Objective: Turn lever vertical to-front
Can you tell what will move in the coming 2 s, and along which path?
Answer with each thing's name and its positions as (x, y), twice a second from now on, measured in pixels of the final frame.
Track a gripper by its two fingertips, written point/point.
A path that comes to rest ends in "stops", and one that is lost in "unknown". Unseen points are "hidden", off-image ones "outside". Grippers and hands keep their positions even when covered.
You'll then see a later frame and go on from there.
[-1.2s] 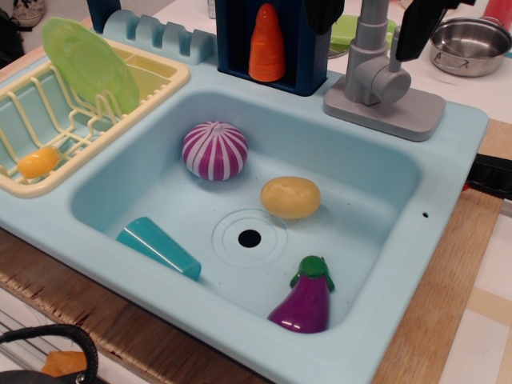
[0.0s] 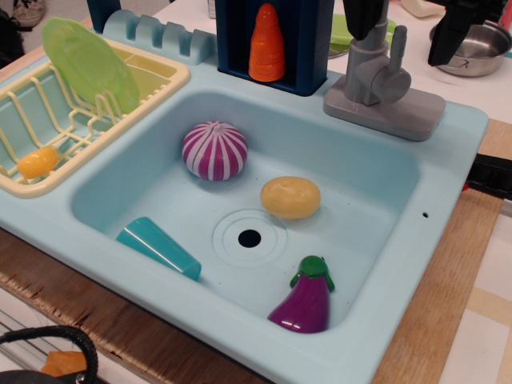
black robot gripper: (359, 39)/(435, 65) (368, 48)/(421, 65) (377, 57)/(407, 66) (372, 66)/(393, 72) (363, 71)/(385, 77)

